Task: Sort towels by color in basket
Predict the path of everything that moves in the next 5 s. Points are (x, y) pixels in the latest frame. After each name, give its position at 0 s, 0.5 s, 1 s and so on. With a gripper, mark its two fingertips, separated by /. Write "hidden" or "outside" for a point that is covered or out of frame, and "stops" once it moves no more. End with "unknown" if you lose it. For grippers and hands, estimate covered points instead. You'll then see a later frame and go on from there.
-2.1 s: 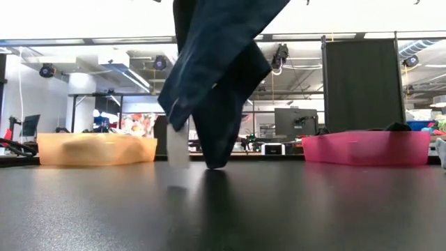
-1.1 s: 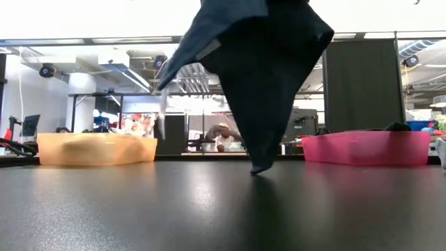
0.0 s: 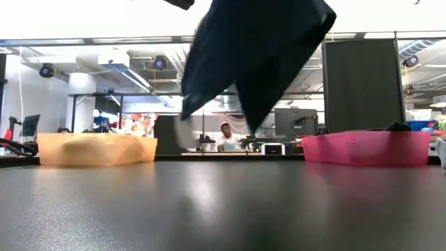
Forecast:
navy cloth napkin with tag: (256, 38) (256, 43) (255, 48) (254, 52) (257, 58) (263, 59) (263, 58) (261, 56) (263, 58) (267, 59) (268, 59)

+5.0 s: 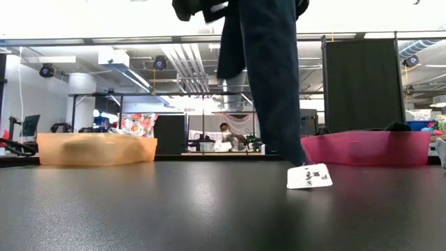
navy cloth napkin with tag: (268, 59) (273, 61) (276, 63) (274, 73) (233, 80) (233, 76) (232, 71) (236, 66) (254, 53) (265, 50) (262, 49)
left gripper: (238, 0)/(238, 6) (251, 0)/(251, 7) (256, 4)/(256, 11) (256, 15)/(256, 22) (226, 24)/(225, 31) (232, 18)/(231, 25) (238, 13)/(238, 20) (238, 8)/(238, 15) (218, 2)/(222, 16) (234, 14)/(233, 36) (262, 17)/(256, 34)
right gripper: outside outside outside (279, 6)/(280, 15) (281, 24)/(283, 36) (267, 17)/(269, 27) (253, 9)/(254, 18) (250, 5)/(252, 12) (262, 3)/(263, 9) (268, 6)/(270, 13) (271, 4)/(272, 11)

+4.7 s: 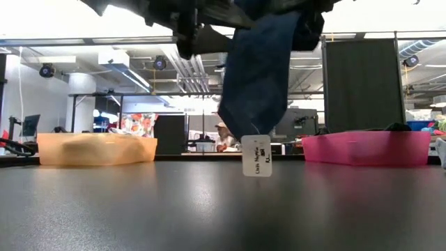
navy cloth napkin with tag: (265, 52) (260, 47) (254, 44) (249, 40) (245, 38) (245, 40) (244, 43) (278, 50) (326, 80) (341, 95) (347, 110)
left gripper: (254, 24)/(247, 47) (266, 14)/(260, 28) (267, 11)/(262, 20) (258, 9)/(254, 18) (251, 8)/(248, 17) (251, 13)/(248, 21) (244, 14)/(242, 24) (212, 15)/(203, 37) (199, 34)/(186, 47) (197, 41)/(183, 51) (196, 45)/(182, 54)
right gripper: (268, 8)/(270, 15) (273, 4)/(274, 11) (276, 8)/(278, 15) (271, 4)/(273, 11) (268, 0)/(270, 7) (263, 7)/(265, 15) (261, 14)/(263, 21) (288, 29)/(292, 34) (324, 70)/(330, 72) (336, 87)/(341, 88) (340, 105)/(346, 105)

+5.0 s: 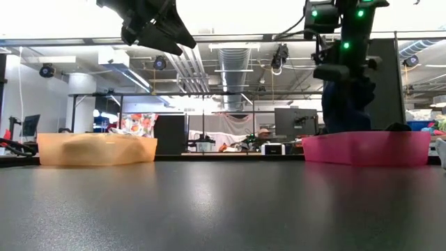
navy cloth napkin with tag: (347, 110) (351, 120) (352, 128) (349, 127) (350, 126) (354, 135) (356, 139) (357, 137) stops
left gripper: (196, 45)/(182, 54) (193, 47)/(179, 56) (192, 49)/(178, 57) (191, 50)/(178, 58) (191, 50)/(178, 58) (191, 49)/(177, 58) (191, 46)/(177, 56) (190, 40)/(176, 53) (189, 30)/(178, 46) (185, 11)/(184, 32) (175, 0)/(182, 17)
right gripper: (340, 105)/(346, 105) (342, 120)/(348, 120) (342, 131)/(349, 131) (336, 123)/(349, 123) (335, 113)/(346, 112) (341, 129)/(349, 129) (343, 133)/(351, 132) (340, 120)/(350, 118) (338, 112)/(350, 109) outside outside

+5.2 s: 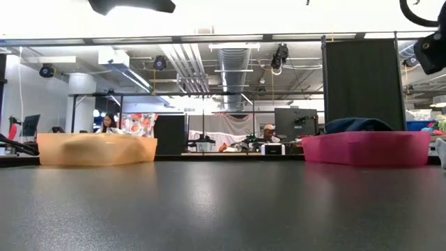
light gray cloth napkin: (443, 152) (435, 143) (383, 131) (319, 117) (255, 104) (235, 93) (200, 83) (125, 73) (153, 87) (180, 101) (205, 99)
left gripper: (167, 0)/(175, 10) (157, 0)/(163, 12) (173, 4)/(175, 19) (197, 9)/(192, 27) (220, 14)/(209, 35) outside outside outside outside outside outside
right gripper: outside outside outside outside outside outside outside outside outside (226, 6)/(230, 11) (231, 0)/(235, 3)

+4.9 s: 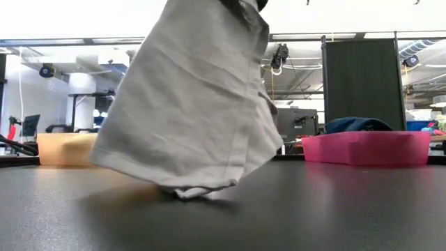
light gray cloth napkin: (197, 101) (237, 89) (237, 83) (227, 77) (217, 71) (215, 80) (209, 84) (223, 83) (233, 81) (243, 79) (243, 77)
right gripper: (231, 0)/(235, 3) outside outside outside (258, 0)/(261, 3) (260, 1)/(262, 5) (258, 0)/(261, 1) outside outside outside (251, 0)/(254, 1)

